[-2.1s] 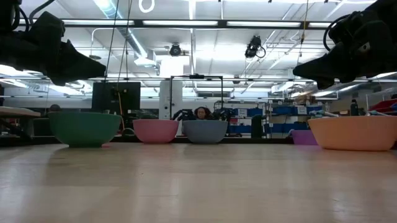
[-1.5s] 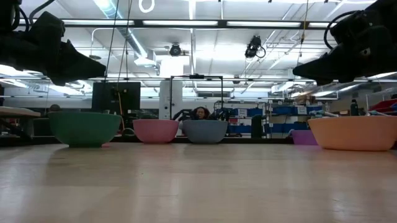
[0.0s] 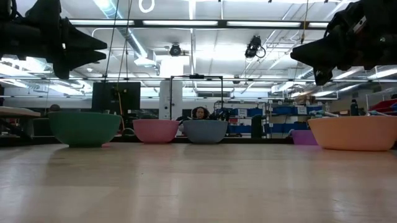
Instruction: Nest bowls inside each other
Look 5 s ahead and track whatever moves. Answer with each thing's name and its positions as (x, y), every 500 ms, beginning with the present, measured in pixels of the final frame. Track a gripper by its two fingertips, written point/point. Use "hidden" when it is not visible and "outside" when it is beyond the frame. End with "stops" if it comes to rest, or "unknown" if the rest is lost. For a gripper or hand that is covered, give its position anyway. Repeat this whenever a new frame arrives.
large orange bowl: (354, 133) (354, 133) (354, 133) (351, 133) (346, 132) (341, 132) (291, 131) (244, 131) (235, 131) stops
robot's left gripper: (106, 55)/(107, 46) (106, 51)/(103, 40) (106, 56)/(102, 45) (106, 57)/(102, 47) (106, 59)/(102, 49) (106, 57)/(102, 47) (106, 57)/(102, 47) (106, 57)/(102, 46) (104, 61)/(99, 50) (104, 60)/(98, 48) (104, 57)/(98, 45)
robot's right gripper: (291, 52)/(290, 54) (290, 85)/(289, 87) (311, 87)/(311, 88) (342, 120)/(345, 120) (346, 120)/(349, 121) (319, 124)/(321, 126) (251, 126)/(252, 129) (197, 116)/(199, 119) (259, 79)/(260, 85) outside outside

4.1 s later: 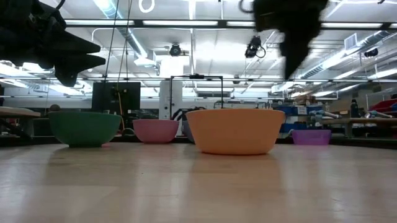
large orange bowl: (235, 131) (235, 131) (235, 131) (235, 131) (228, 131) (214, 131) stops
light blue bowl: hidden hidden hidden hidden (369, 111) (307, 91) (243, 84) (215, 97) (214, 112) (213, 119) (213, 120)
robot's left gripper: (104, 61)/(99, 50) (104, 60)/(98, 48) (104, 58)/(98, 46) (104, 58)/(98, 46) (104, 58)/(98, 46) (104, 57)/(98, 45) (104, 57)/(99, 45) (104, 58)/(98, 46) (104, 58)/(98, 46) (104, 58)/(98, 46) (100, 83)/(100, 76)
robot's right gripper: (288, 72)/(287, 79) outside outside outside outside (304, 53)/(304, 53) (224, 51)/(224, 51) (221, 84)/(221, 84) (215, 73)/(214, 77) (213, 84)/(213, 85) (212, 45)/(212, 46)

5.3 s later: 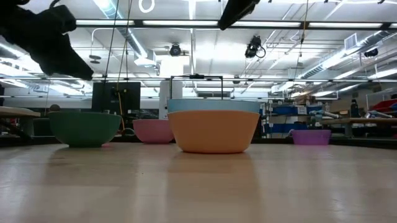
green bowl: (85, 129) (85, 129) (88, 129) (113, 112) (164, 87) (206, 88) (208, 94) stops
robot's left gripper: (93, 79)/(94, 75) (94, 107)/(95, 109) (87, 126)/(89, 130) (117, 124)/(117, 124) (180, 64)/(180, 64) (214, 77)/(214, 75) (187, 14)/(190, 2) outside outside outside outside
robot's right gripper: (220, 27)/(221, 29) (233, 20)/(234, 22) (261, 0)/(262, 3) outside (298, 5)/(300, 7) (301, 7)/(302, 9) (278, 35)/(279, 38) (239, 71)/(240, 74) (217, 97)/(218, 100) (209, 112)/(209, 115) (217, 121)/(218, 123)

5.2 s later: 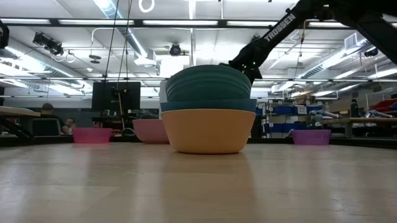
green bowl: (208, 94) (208, 94) (208, 94) (209, 94) (213, 94) stops
gray bowl: hidden hidden hidden (217, 66) (214, 87) stops
robot's left gripper: outside outside outside outside outside (100, 18)/(102, 7) (132, 61)/(136, 60) (154, 94)/(154, 96) (155, 111)/(155, 110) (153, 127)/(152, 126) (154, 131)/(154, 131)
robot's right gripper: (219, 131)/(220, 133) (222, 124)/(222, 124) (222, 75)/(222, 75) (235, 62)/(235, 62) (228, 50)/(218, 58) (201, 20)/(199, 26) outside outside outside outside outside

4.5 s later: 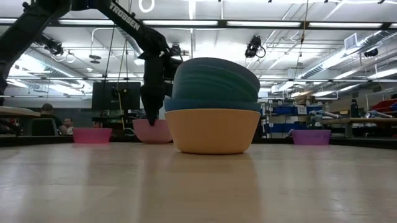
green bowl: (215, 94) (215, 94) (214, 94) (213, 94) (213, 103) (213, 111) stops
gray bowl: (216, 87) (216, 87) (215, 87) (214, 87) (213, 95) (212, 103) stops
light pink bowl: (156, 131) (156, 129) (180, 88) (200, 39) (207, 54) (209, 79) stops
robot's left gripper: (153, 127)/(152, 126) (154, 131)/(154, 131) (176, 85)/(176, 85) (186, 26)/(186, 26) (191, 77)/(191, 77) (213, 64)/(210, 61) (170, 35)/(165, 33) (126, 52)/(131, 53) (106, 102)/(116, 104) (96, 121)/(105, 124) (98, 135)/(107, 138)

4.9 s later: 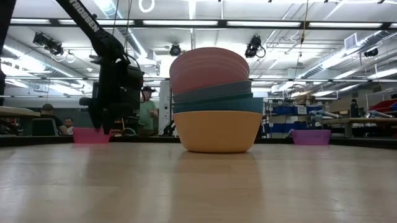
light pink bowl: (210, 79) (210, 79) (210, 79) (210, 79) (210, 81) (212, 90) (212, 95) stops
small hot pink bowl: (92, 135) (108, 120) (134, 94) (180, 55) (205, 57) hidden hidden hidden hidden hidden hidden
robot's left gripper: (98, 132)/(107, 135) (103, 140)/(103, 140) (140, 97)/(140, 97) (184, 40)/(184, 40) (207, 60)/(208, 58) (196, 38)/(198, 24) outside outside outside outside outside

